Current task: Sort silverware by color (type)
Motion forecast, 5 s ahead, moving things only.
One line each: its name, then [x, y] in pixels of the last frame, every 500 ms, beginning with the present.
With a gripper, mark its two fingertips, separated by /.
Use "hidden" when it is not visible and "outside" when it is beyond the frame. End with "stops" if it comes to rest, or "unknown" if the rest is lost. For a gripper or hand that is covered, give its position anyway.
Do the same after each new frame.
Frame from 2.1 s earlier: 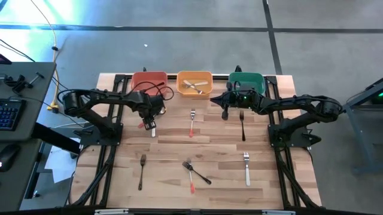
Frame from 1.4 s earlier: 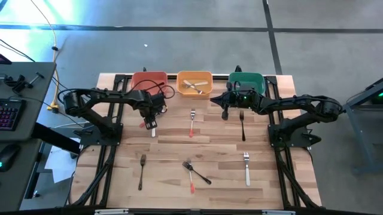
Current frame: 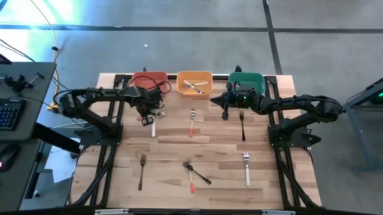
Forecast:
red-handled fork: [151, 116] [152, 116] [152, 116] [152, 116] hidden hidden hidden hidden [221, 80] [224, 80] [226, 80]
robot's left gripper: [147, 113]/[147, 113] [147, 113]/[147, 115] [148, 115]/[149, 118] [146, 114]/[146, 114] [145, 108]/[145, 108] [151, 103]/[151, 103] [177, 93]/[177, 93] [193, 87]/[193, 87] [213, 83]/[213, 83] [223, 82]/[223, 82] [225, 83]/[225, 83]
robot's right gripper: [210, 101]/[210, 100] [210, 101]/[210, 100] [210, 101]/[210, 100] [217, 92]/[217, 92] [225, 92]/[225, 92] [240, 96]/[240, 96] [245, 99]/[246, 99] [247, 99]/[247, 99] [246, 99]/[247, 99] [248, 95]/[248, 95] [236, 90]/[236, 90]

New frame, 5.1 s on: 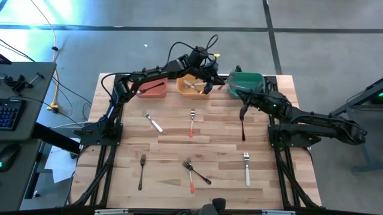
red-handled fork: [226, 81] [229, 84] [229, 86] [232, 82] [238, 83] [242, 87] stops
robot's left gripper: [225, 84]/[225, 84] [227, 89]/[227, 89] [227, 90]/[227, 90] [218, 86]/[218, 87] [219, 86]/[219, 86] [215, 86]/[215, 86] [195, 92]/[195, 92] [172, 103]/[172, 103] [158, 92]/[158, 92] [155, 94]/[155, 94] [152, 96]/[152, 96]
robot's right gripper: [235, 90]/[235, 90] [230, 90]/[233, 85] [228, 85]/[228, 85] [228, 78]/[228, 78] [238, 78]/[238, 78] [240, 81]/[240, 81] [239, 83]/[240, 82] [231, 87]/[232, 86] [212, 120]/[212, 119] [197, 162]/[198, 157] [193, 171]/[195, 165]

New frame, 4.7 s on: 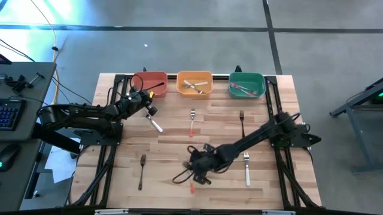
black fork: [197, 173] [197, 173] [197, 171] [197, 172] [197, 171] [198, 170] [199, 168] [199, 165] hidden hidden [208, 149]
robot's left gripper: [154, 94]/[154, 94] [152, 98]/[152, 98] [148, 95]/[148, 95] [145, 95]/[145, 95] [145, 95]/[145, 95] [145, 95]/[145, 95] [145, 95]/[145, 95] [145, 95]/[145, 95] [148, 98]/[148, 98] [157, 108]/[157, 108] [163, 119]/[162, 123]
robot's right gripper: [195, 168]/[197, 162] [193, 170]/[195, 165] [195, 168]/[196, 165] [195, 169]/[196, 166] [195, 168]/[195, 167] [194, 165]/[194, 165] [194, 171]/[195, 166] [195, 166]/[195, 165] [194, 163]/[194, 163] [196, 150]/[196, 150] [196, 137]/[196, 137]

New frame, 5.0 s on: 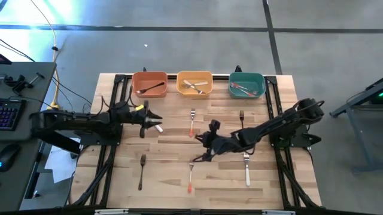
black fork: [208, 149] [210, 142] [209, 139] [204, 139] [209, 139] [214, 134] [216, 130] [216, 130] [215, 129] [209, 131] [197, 129]
robot's left gripper: [163, 119]/[162, 123] [174, 124]/[173, 131] [195, 127]/[195, 134] [196, 132]/[196, 133] [192, 133]/[192, 133] [189, 134]/[188, 137] [189, 134]/[189, 137] [188, 134]/[188, 138] [188, 134]/[187, 138] [184, 134]/[184, 135] [182, 134]/[182, 137]
robot's right gripper: [196, 137]/[196, 137] [193, 132]/[193, 132] [192, 133]/[192, 133] [192, 133]/[192, 133] [212, 135]/[212, 133] [219, 129]/[220, 123] [219, 130]/[220, 126] [217, 130]/[218, 126] [217, 132]/[217, 129] [211, 132]/[211, 132] [198, 131]/[198, 131]

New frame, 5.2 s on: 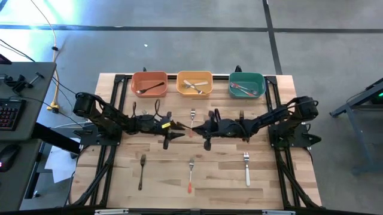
black fork: [191, 128] [186, 128] [186, 127] [186, 127] [186, 124] [178, 109] [167, 97] hidden [150, 85] stops
robot's left gripper: [185, 131]/[185, 135] [185, 128]/[183, 136] [188, 124]/[187, 132] [188, 127]/[188, 127] [188, 124]/[188, 124] [186, 110]/[186, 110] [161, 87]/[161, 87] [155, 79]/[155, 79] [151, 80]/[152, 81] [151, 77]/[151, 77] [169, 100]/[169, 100]
robot's right gripper: [192, 130]/[192, 130] [191, 130]/[191, 130] [191, 130]/[191, 130] [191, 130]/[191, 130] [191, 130]/[192, 127] [196, 127]/[197, 123] [199, 125]/[199, 125] [200, 125]/[200, 125] [200, 125]/[200, 125] [201, 126]/[201, 126] [204, 140]/[204, 140]

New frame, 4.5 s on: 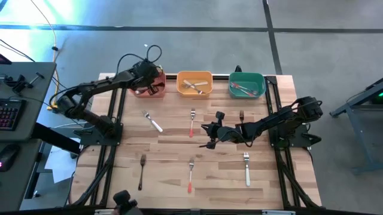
red-handled fork: [190, 176] [190, 176] [190, 176] [190, 176] [187, 167] [198, 145] [228, 105] [240, 92] [245, 87] stops
robot's left gripper: [151, 77]/[151, 77] [169, 100]/[169, 100] [167, 119]/[167, 119] [167, 119]/[167, 119] [167, 119]/[167, 119] [167, 118]/[167, 119] [167, 118]/[167, 118] [167, 116]/[167, 116] [167, 116]/[167, 116] [167, 118]/[167, 118] [163, 118]/[163, 118]
robot's right gripper: [201, 126]/[201, 126] [204, 140]/[204, 140] [199, 161]/[198, 157] [192, 172]/[189, 168] [193, 168]/[192, 167] [200, 151]/[200, 151] [230, 110]/[230, 110] [250, 89]/[250, 89] [248, 88]/[248, 88] [246, 88]/[248, 86] [243, 82]/[245, 80]

